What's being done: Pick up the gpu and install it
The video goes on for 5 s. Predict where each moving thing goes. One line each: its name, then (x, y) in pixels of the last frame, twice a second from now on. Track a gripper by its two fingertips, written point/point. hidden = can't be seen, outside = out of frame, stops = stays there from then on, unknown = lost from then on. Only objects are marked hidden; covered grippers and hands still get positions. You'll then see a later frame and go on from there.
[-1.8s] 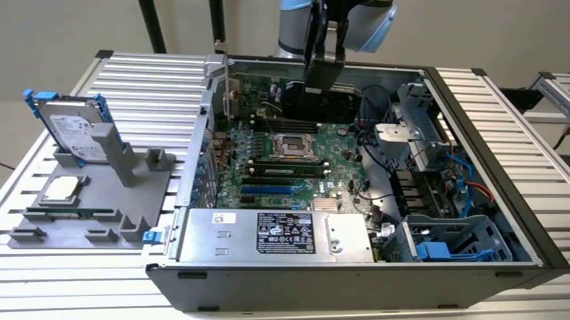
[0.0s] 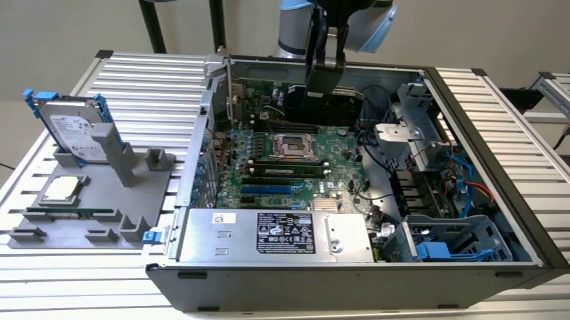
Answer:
graphics card with black cooler: (297, 100) (297, 101) (297, 102) (297, 104) (297, 105) (297, 106) (297, 107) (297, 108) (297, 109) stops
gripper: (311, 103)/(311, 103) (312, 105)/(312, 105) (312, 107)/(312, 107) (311, 108)/(311, 108) (311, 108)/(311, 108) (311, 109)/(311, 109) (311, 110)/(311, 110) (311, 111)/(311, 111) stops

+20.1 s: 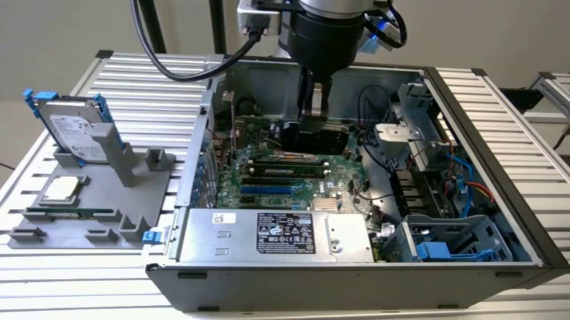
graphics card with black cooler: (291, 134) (291, 136) (290, 138) (290, 141) (289, 143) (289, 145) (288, 146) (287, 147) (287, 150) (285, 152) (284, 156)
gripper: (304, 136)/(304, 136) (304, 136)/(304, 136) (303, 138)/(303, 138) (302, 142)/(302, 142) (301, 145)/(301, 145) (300, 147)/(300, 147) (300, 147)/(300, 147) (300, 149)/(300, 149) (299, 151)/(299, 151) (298, 154)/(298, 154) (296, 156)/(296, 156)

